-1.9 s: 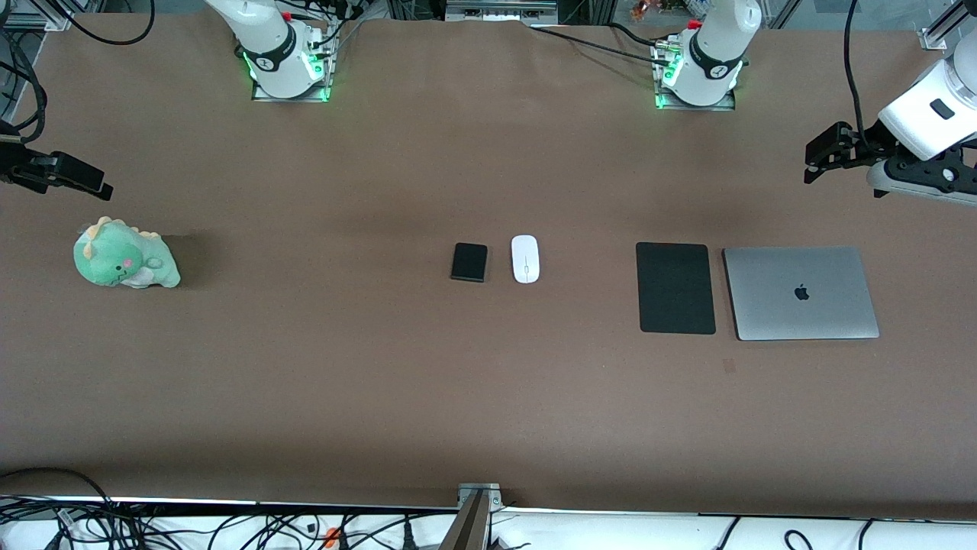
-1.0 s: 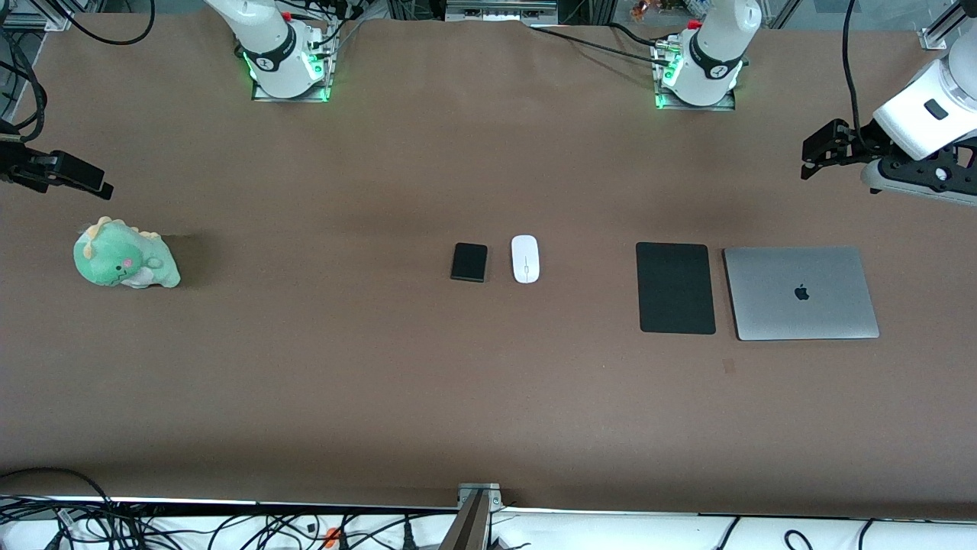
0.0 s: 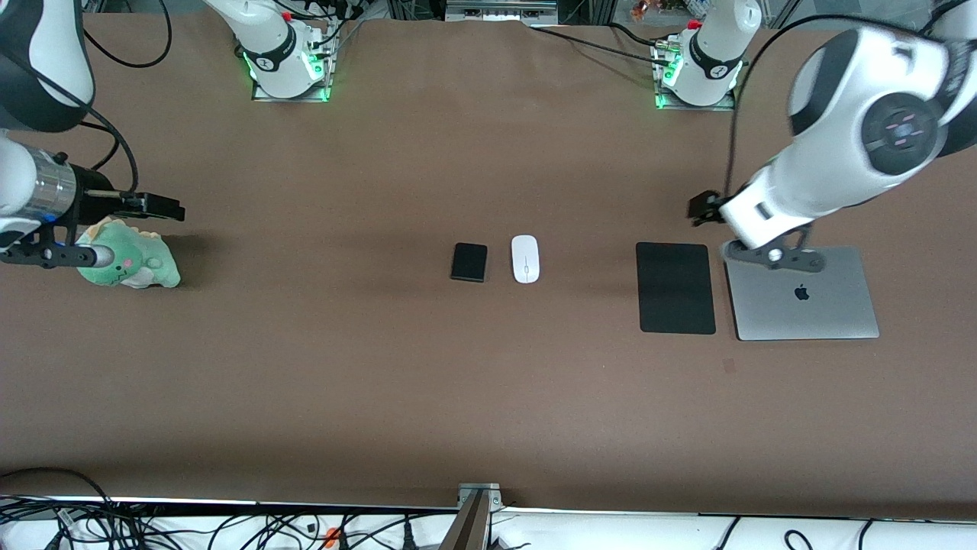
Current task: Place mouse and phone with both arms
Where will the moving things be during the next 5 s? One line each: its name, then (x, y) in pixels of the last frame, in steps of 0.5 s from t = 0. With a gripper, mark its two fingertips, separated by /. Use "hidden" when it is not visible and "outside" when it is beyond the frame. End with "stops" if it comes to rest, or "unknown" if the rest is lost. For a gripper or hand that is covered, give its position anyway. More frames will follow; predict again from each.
white computer mouse: (525, 258) (525, 258) hidden hidden hidden hidden hidden hidden (684, 296) stops
robot's left gripper: (696, 221)/(749, 230) (597, 255)/(645, 258) (522, 266)/(564, 266) (502, 260)/(542, 260) (505, 261)/(542, 260) (521, 270)/(546, 268) (616, 294)/(645, 294) (685, 296)/(713, 297) (668, 295)/(694, 297) (685, 297)/(729, 301) (722, 266)/(775, 268)
robot's right gripper: (129, 213)/(181, 216) (172, 221)/(220, 229) (182, 219)/(230, 231) (190, 219)/(238, 231) (232, 235)/(280, 244) (263, 239)/(311, 249) (288, 237)/(333, 251) (368, 245)/(412, 256) (429, 247)/(472, 248) (442, 256)/(482, 258) (451, 258)/(490, 260)

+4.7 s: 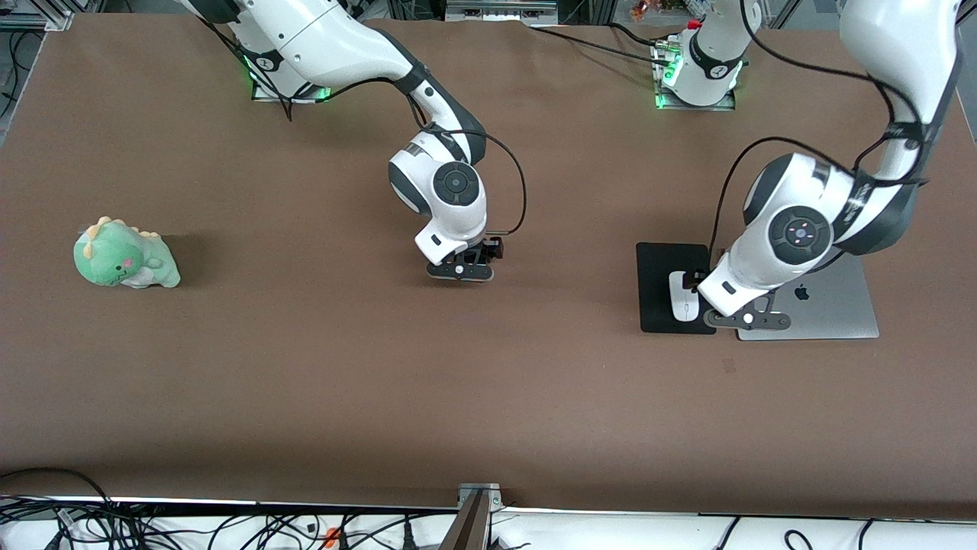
small black phone: (469, 261) hidden hidden hidden hidden hidden hidden (264, 291) (219, 282) (223, 272) (223, 272)
robot's left gripper: (696, 287)/(743, 290) (747, 248)/(804, 252) (829, 209)/(890, 220) (831, 212)/(896, 221) (827, 187)/(893, 195) (813, 187)/(878, 194) (797, 182)/(859, 190) (770, 172)/(830, 183) (725, 167)/(782, 184) (802, 156)/(866, 165) (811, 151)/(875, 160)
robot's right gripper: (447, 256)/(487, 259) (452, 264)/(491, 265) (453, 268)/(491, 268) (450, 276)/(489, 274) (453, 279)/(485, 277) (418, 300)/(450, 295) (335, 318)/(369, 310) (242, 307)/(276, 304) (203, 297)/(235, 295) (205, 286)/(237, 285) (198, 289)/(236, 287)

